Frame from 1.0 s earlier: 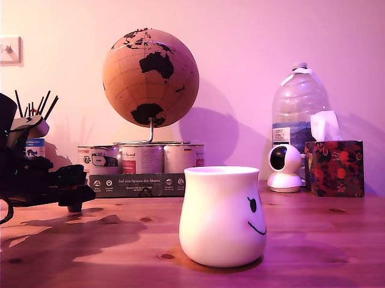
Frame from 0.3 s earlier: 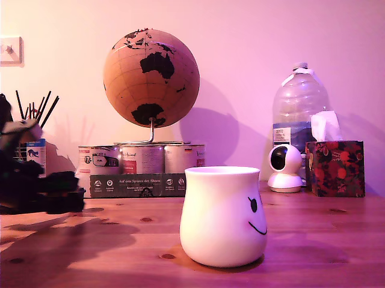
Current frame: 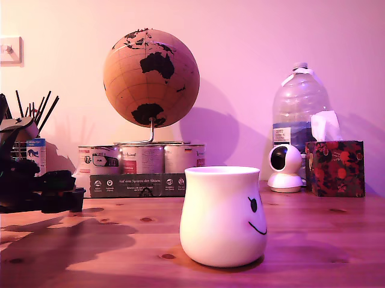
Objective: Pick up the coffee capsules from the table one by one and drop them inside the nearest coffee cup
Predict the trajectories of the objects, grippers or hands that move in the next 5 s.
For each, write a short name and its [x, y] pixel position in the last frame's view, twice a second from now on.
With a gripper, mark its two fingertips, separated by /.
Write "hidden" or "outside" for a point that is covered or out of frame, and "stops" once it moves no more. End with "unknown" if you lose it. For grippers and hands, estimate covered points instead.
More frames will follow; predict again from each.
dark coffee capsule: [75, 200] [75, 200] [75, 200] [75, 200] [75, 200] [79, 194] [83, 188] [86, 161] [102, 141] [126, 128] [137, 106]
gripper: [55, 206]/[80, 205] [51, 205]/[79, 204] [57, 195]/[84, 193] [63, 199]/[89, 198] [71, 202]/[95, 202] [77, 206]/[89, 206] [88, 206]/[98, 206] [91, 181]/[100, 181] [102, 154]/[110, 153] [129, 149]/[137, 147] [137, 133]/[146, 130]

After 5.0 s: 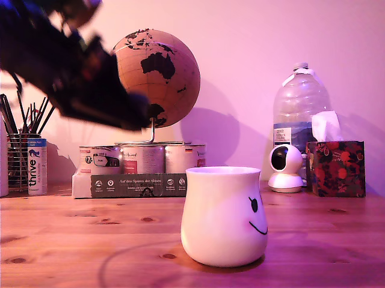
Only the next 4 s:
dark coffee capsule: [137, 106] [146, 77] [153, 97] [178, 109] [203, 122] [228, 135] hidden hidden hidden
gripper: [137, 133]/[146, 130] [147, 106]/[156, 101] [155, 121]/[164, 118] [194, 131]/[204, 130] [217, 138]/[229, 136] [221, 160]/[233, 160] [210, 166]/[225, 168] [204, 165]/[232, 168] [212, 156]/[218, 156]

